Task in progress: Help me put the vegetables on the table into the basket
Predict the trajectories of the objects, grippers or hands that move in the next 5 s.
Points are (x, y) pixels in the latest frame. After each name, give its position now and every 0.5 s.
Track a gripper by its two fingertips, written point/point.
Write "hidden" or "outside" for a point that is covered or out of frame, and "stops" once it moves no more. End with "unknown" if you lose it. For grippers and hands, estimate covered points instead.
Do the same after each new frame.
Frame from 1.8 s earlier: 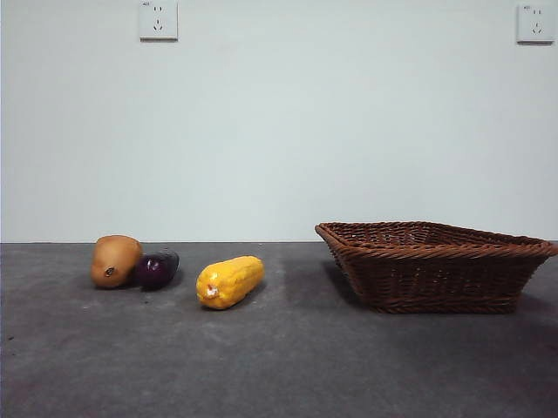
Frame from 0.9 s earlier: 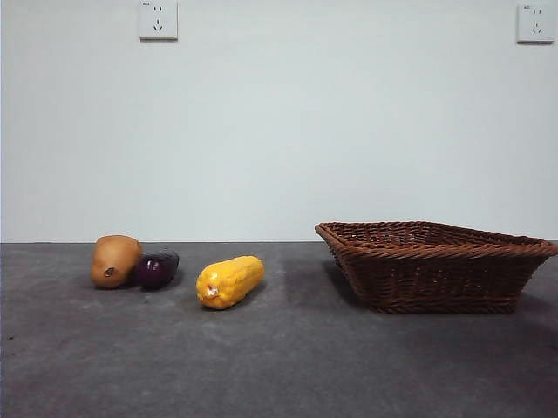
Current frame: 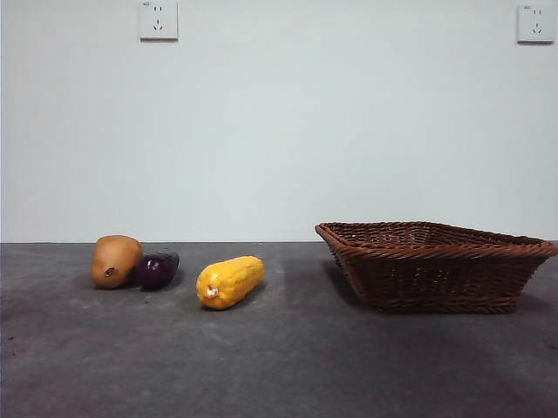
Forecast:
brown wicker basket: (437, 266) (437, 266) (437, 266) (437, 266) (437, 266) (430, 258) (445, 176) (462, 128) (469, 113) (469, 113) (445, 162)
yellow corn cob: (229, 281) (229, 281) (229, 281) (229, 281) (229, 281) (229, 281) (229, 281) (229, 281) (229, 281) (228, 252) (235, 157)
left gripper: outside outside (62, 166)/(66, 159) (65, 174)/(70, 167) (65, 174)/(71, 167) (67, 175)/(73, 167) (120, 170)/(160, 132) (178, 235)/(239, 217) (202, 274)/(265, 278) (205, 244)/(251, 254) (207, 149)/(253, 155)
right gripper: outside outside outside (466, 173)/(547, 193) (434, 224)/(510, 240) (461, 234)/(480, 239) (485, 149)/(492, 151) (513, 98)/(520, 100) (526, 83)/(533, 84) (526, 83)/(533, 84) (492, 129)/(500, 130)

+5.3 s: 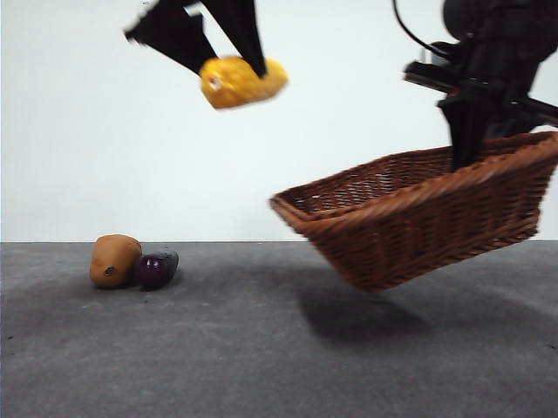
brown wicker basket: (420, 210) (362, 199) (359, 196) (366, 203) (384, 210) (386, 212) (381, 212) (370, 206) (356, 202) stops
yellow corn cob: (242, 82) (269, 171) hidden (280, 208) (292, 219) (294, 221) (292, 218) (281, 212) hidden hidden hidden
tan potato: (116, 261) (116, 261) (116, 261) (116, 261) (116, 261) (103, 261) (113, 201) (204, 107) (258, 142) (285, 186) (290, 188)
left gripper: (208, 76)/(262, 76) (243, 165)/(290, 164) (204, 157)/(274, 123) (57, 174)/(130, 163) (67, 246)/(140, 236) (75, 267)/(134, 260) (89, 202)/(142, 200) (173, 114)/(240, 101) (239, 130)/(319, 98) (290, 146)/(370, 81) (164, 72)/(226, 58)
right gripper: (459, 176)/(467, 176) (404, 160)/(413, 160) (401, 157)/(410, 157) (406, 164)/(415, 164) (421, 174)/(429, 174) (423, 175)/(432, 175) (418, 177)/(426, 177) (409, 168)/(418, 168) (397, 161)/(406, 161) stops

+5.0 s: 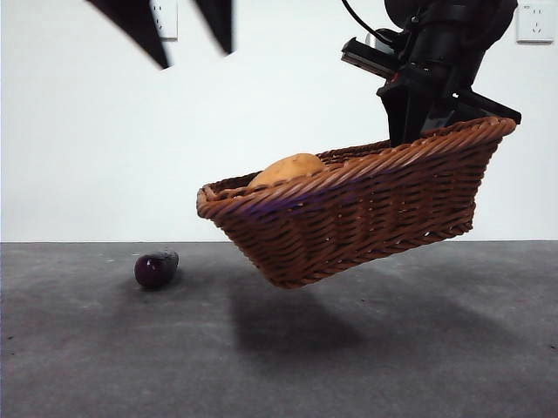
brown wicker basket: (357, 201) (357, 201) (357, 202) (357, 203) (356, 203) (352, 202) (320, 200) (320, 203) (388, 205) (436, 231) (432, 254)
yellow corn cob: hidden hidden hidden hidden (267, 208) (266, 207) hidden (237, 204) (304, 200) (365, 223) (367, 242)
tan potato: (289, 188) (294, 188) (294, 188) (295, 189) (293, 189) (291, 188) (260, 182) (274, 185) (352, 195) (412, 222) (408, 243)
purple eggplant: (157, 269) (157, 269) (152, 268) (144, 267) (156, 167) (195, 88) (262, 129) hidden (359, 181) (405, 209) (402, 230)
left gripper: (167, 67)/(228, 53) (95, 189)/(160, 179) (116, 230)/(170, 228) (122, 264)/(160, 273) (129, 162)/(170, 172) (158, 81)/(211, 95) (228, 130)/(285, 138) (224, 155)/(296, 98) outside outside outside
right gripper: (398, 160)/(406, 160) (398, 160)/(406, 160) (398, 161)/(406, 161) (398, 161)/(406, 161) (397, 161)/(405, 161) (394, 162)/(402, 162) (369, 155)/(378, 155) (366, 158)/(375, 158) (423, 173)/(432, 173) (473, 210)/(481, 210) (460, 235)/(483, 237)

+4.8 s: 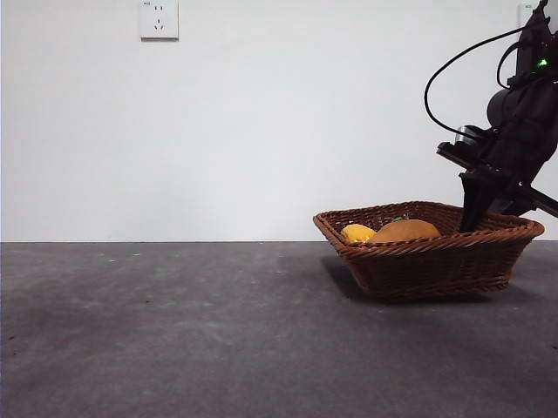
brown wicker basket: (429, 249) (438, 261) stops
yellow corn cob: (364, 239) (373, 248) stops
right gripper: (463, 233)/(471, 233) (456, 240)/(503, 244) outside outside outside outside (511, 28)/(517, 31) (500, 18)/(505, 22) (499, 17)/(504, 21) (498, 17)/(503, 21) outside

